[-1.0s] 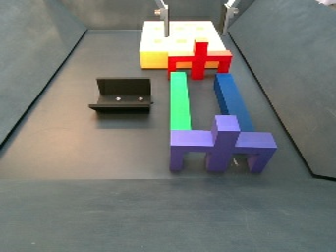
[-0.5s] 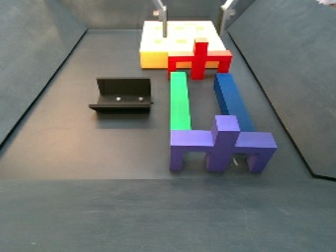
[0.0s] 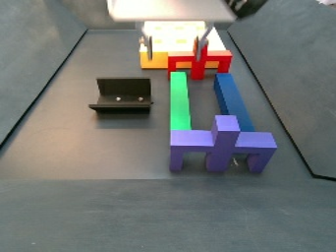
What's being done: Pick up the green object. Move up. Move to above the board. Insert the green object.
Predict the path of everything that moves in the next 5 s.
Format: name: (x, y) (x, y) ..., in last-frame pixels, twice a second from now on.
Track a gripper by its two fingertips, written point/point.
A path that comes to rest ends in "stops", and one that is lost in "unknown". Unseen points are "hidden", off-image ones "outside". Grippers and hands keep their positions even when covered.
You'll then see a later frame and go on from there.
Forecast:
long green block: (180, 106) (180, 106) (180, 106) (184, 106) (185, 106) (186, 105) (187, 95) (187, 78) hidden hidden hidden
gripper: (151, 58)/(194, 58) (160, 89)/(200, 89) (157, 104)/(195, 104) (175, 106)/(192, 106) (176, 107)/(193, 107) (176, 108)/(193, 108) (177, 107)/(194, 107) (176, 83)/(195, 83) outside outside outside

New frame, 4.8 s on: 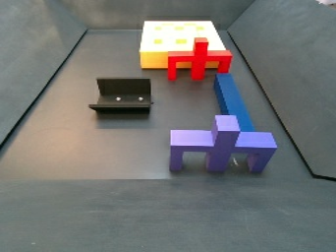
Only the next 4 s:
long green block: hidden hidden hidden hidden (187, 1) (191, 13) (194, 23) (194, 28) (193, 31)
gripper: outside outside outside outside outside (182, 12)/(195, 12) (186, 24)/(199, 24) (187, 30)/(199, 30) (186, 33)/(198, 32)

